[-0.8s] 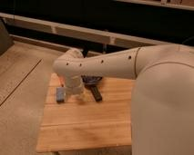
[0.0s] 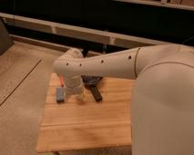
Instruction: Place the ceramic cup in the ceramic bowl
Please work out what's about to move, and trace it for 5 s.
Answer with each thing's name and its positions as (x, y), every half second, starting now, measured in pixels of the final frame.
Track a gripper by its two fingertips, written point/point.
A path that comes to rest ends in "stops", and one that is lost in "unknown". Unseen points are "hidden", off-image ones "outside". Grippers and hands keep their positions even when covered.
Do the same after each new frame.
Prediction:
robot's right gripper: (68, 102)/(87, 100) (68, 102)/(87, 100) (68, 102)/(87, 100) (68, 101)/(87, 99) (67, 82)/(86, 82) (68, 79)/(86, 79) (74, 78)/(91, 80) (76, 84)/(92, 85) (78, 88)/(93, 89) (77, 91)/(90, 92) (80, 89)/(83, 89)

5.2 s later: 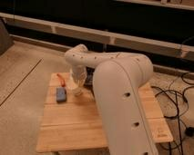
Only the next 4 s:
white ceramic cup: (75, 87) (73, 70) (72, 66) (79, 65) (89, 65) (89, 67) (89, 68) (89, 69) (91, 71)
robot's right gripper: (80, 85)/(81, 85) (79, 68)/(80, 68) (79, 67)/(80, 67) (88, 64)/(89, 64) (94, 67)/(95, 68) (94, 70)/(95, 71) (92, 70)/(96, 72) (87, 68)/(101, 73) (86, 68)/(102, 73)

